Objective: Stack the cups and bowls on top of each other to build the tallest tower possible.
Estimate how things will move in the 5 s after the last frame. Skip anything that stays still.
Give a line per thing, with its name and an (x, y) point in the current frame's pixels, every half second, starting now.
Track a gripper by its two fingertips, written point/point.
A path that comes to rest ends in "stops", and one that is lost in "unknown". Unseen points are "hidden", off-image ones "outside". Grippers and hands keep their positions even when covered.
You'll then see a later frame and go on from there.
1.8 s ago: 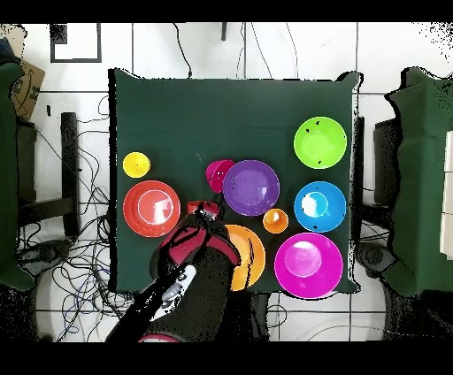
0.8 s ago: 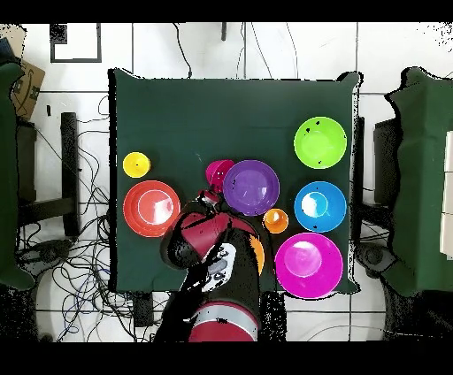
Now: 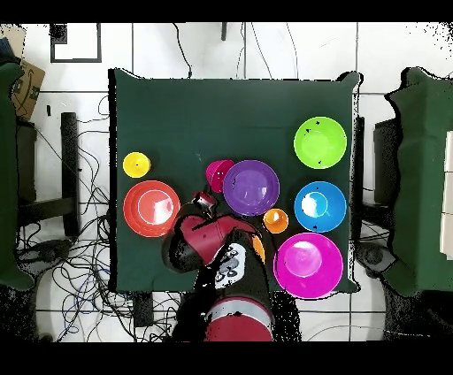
gripper: (198, 198)/(205, 188) (193, 201)/(200, 191) (201, 203)/(208, 193) (206, 203)/(213, 194) (207, 196)/(215, 187) (198, 187)/(208, 179) (192, 181)/(202, 174) (192, 193)/(201, 185) (199, 202)/(207, 194) (208, 200)/(216, 192) (207, 194)/(216, 186)

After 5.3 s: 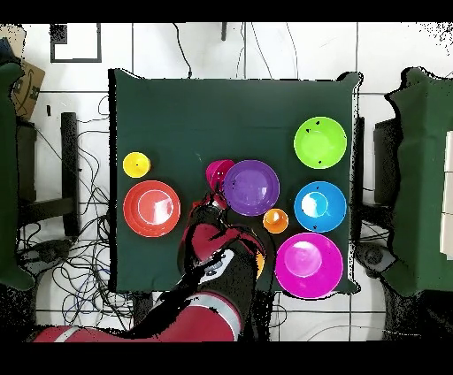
pink cup: (222, 175) (222, 175) (222, 175) (222, 175) (221, 173) (217, 166) (217, 169) (217, 171) (222, 170) (229, 166) (231, 160)
purple bowl: (251, 187) (251, 187) (251, 187) (252, 187) (253, 187) (257, 187) (260, 186) stops
gripper: (207, 191)/(216, 183) (207, 190)/(216, 183) (207, 186)/(216, 179) (208, 183)/(217, 176) (207, 182)/(216, 175) (208, 177)/(209, 177) (207, 179)/(207, 179) (211, 183)/(211, 183) (218, 183)/(218, 183) (227, 180)/(227, 180) (229, 173)/(229, 173)

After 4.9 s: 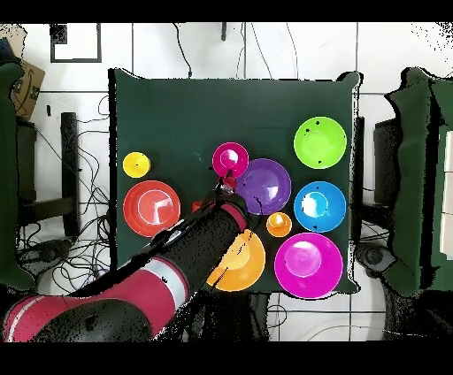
gripper: (228, 174)/(228, 174) (227, 174)/(227, 174) (227, 179)/(231, 169) (227, 179)/(232, 169) (227, 175)/(232, 166) (230, 173)/(236, 164) (250, 187)/(258, 178) (262, 204)/(270, 196) (254, 207)/(263, 200) (247, 207)/(256, 200) (245, 209)/(254, 201)

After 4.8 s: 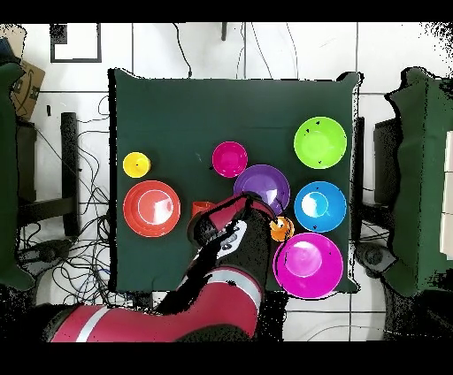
gripper: (246, 208)/(255, 200) (244, 209)/(254, 201) (241, 212)/(250, 204) (237, 210)/(246, 202) (236, 209)/(245, 201) (235, 209)/(244, 201) (233, 207)/(242, 199) (228, 208)/(237, 200) (228, 211)/(237, 203) (228, 214)/(237, 206) (229, 220)/(237, 212)

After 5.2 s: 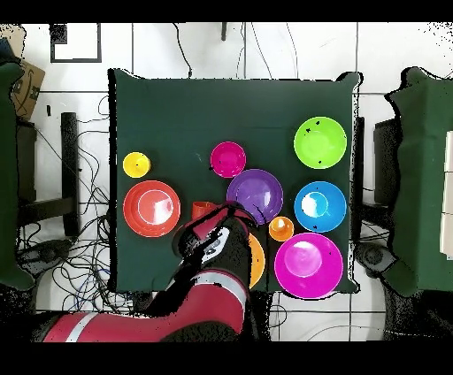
pink cup: (228, 159) (228, 159) (228, 159) (228, 159) (223, 157) stops
purple bowl: (255, 197) (255, 197) (256, 196) (256, 196) (251, 194) (251, 193) (259, 193) (267, 189) (268, 180) (258, 176) (247, 176)
gripper: (229, 222)/(238, 214) (230, 222)/(239, 213) (236, 214)/(236, 214) (237, 214)/(237, 214) (235, 216)/(235, 216) (239, 217)/(239, 217) (251, 218)/(251, 218) (253, 213)/(253, 213) (250, 200)/(250, 200) (235, 194)/(235, 194) (224, 196)/(224, 196)

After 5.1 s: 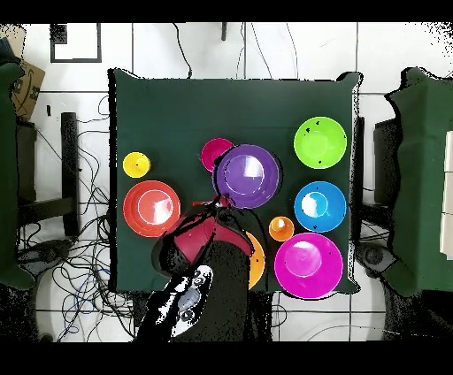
purple bowl: (247, 176) (244, 177) (236, 176) (229, 173) (223, 164) (224, 162) (231, 163) (229, 167) (225, 169) stops
gripper: (224, 196)/(224, 196) (223, 197)/(223, 197) (216, 197)/(216, 197) (209, 195)/(209, 195) (204, 188)/(204, 188) (203, 183)/(203, 183) (212, 184)/(212, 184) (212, 189)/(212, 189) stops

